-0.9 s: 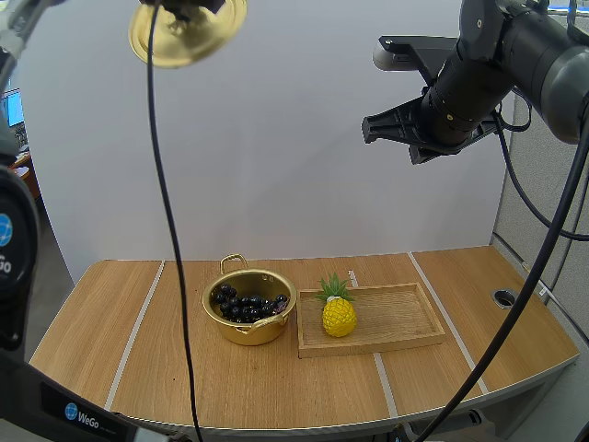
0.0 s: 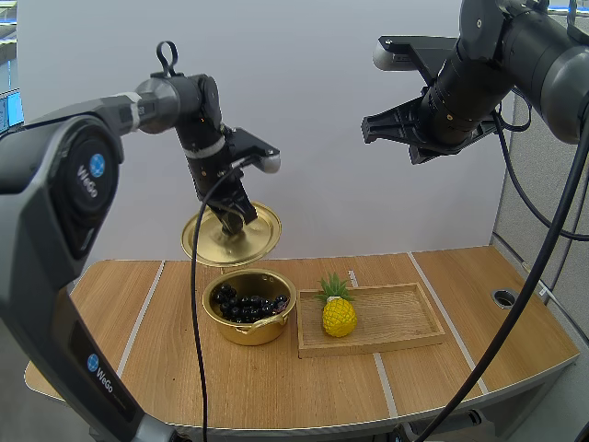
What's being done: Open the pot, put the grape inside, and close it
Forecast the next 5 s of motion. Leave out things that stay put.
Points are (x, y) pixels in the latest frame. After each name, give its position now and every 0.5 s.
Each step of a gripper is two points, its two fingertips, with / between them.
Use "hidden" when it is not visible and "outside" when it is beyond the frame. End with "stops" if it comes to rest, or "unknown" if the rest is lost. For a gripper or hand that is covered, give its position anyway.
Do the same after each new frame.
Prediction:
gold pot lid: (231, 234) (246, 270) (247, 290) stops
left gripper: (228, 227)/(234, 234) (243, 262)/(248, 269) (244, 283)/(250, 290) (244, 286)/(250, 294) (246, 286)/(251, 294) (248, 286)/(253, 294) (244, 282)/(257, 297) (237, 251)/(257, 273) (203, 200)/(231, 212) (169, 149)/(205, 152) (137, 138)/(186, 136)

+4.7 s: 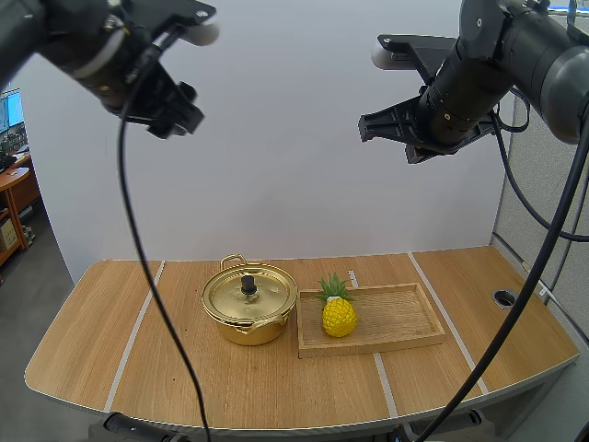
left gripper: (156, 128)/(194, 128) (124, 145)/(181, 141) (91, 164)/(168, 156) (51, 186)/(158, 178) (33, 211)/(157, 204) (47, 242)/(170, 237) (60, 273)/(184, 269) (79, 302)/(196, 301) (105, 330)/(207, 332) (126, 352)/(216, 357) (126, 352)/(216, 357)
right gripper: (363, 130)/(410, 156) (363, 130)/(410, 156) (363, 138)/(416, 162) (364, 180)/(447, 193) (363, 216)/(464, 221) (361, 245)/(460, 243) (358, 274)/(456, 266) (354, 305)/(451, 292) (350, 341)/(443, 323) (347, 370)/(437, 348) (347, 370)/(437, 348)

